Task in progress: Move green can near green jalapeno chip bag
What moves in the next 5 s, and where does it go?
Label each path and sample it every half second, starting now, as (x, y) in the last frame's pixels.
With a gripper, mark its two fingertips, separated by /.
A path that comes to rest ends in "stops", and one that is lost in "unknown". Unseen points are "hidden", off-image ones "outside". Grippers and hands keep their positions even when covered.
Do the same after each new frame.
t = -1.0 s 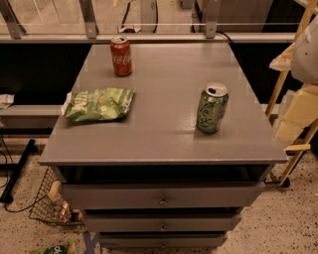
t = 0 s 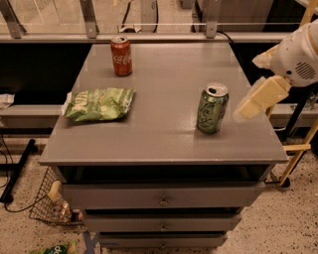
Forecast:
green soda can: (212, 108) (212, 108) (212, 108) (212, 108) (211, 110) (209, 87) (206, 79) (181, 93) (141, 111) (117, 116) (104, 118)
robot gripper: (237, 118)/(240, 101) (217, 106)/(222, 91) (205, 109)/(211, 91) (201, 112)/(207, 95) (199, 109)/(205, 97) (198, 88)/(204, 75) (196, 79)/(201, 66) (171, 95)/(175, 81) (132, 116)/(132, 99) (108, 120)/(107, 103) (95, 122)/(94, 105)

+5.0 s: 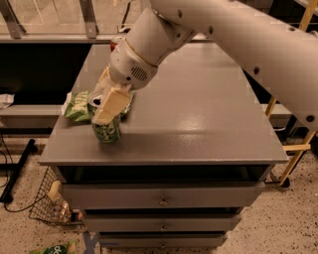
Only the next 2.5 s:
green soda can: (104, 118) (107, 115) (109, 113) (108, 114) stops
robot gripper: (95, 122)/(94, 105) (97, 119)/(97, 102) (100, 117)/(99, 100) (99, 118)/(98, 101) (101, 125)/(97, 99) (104, 131)/(96, 97)

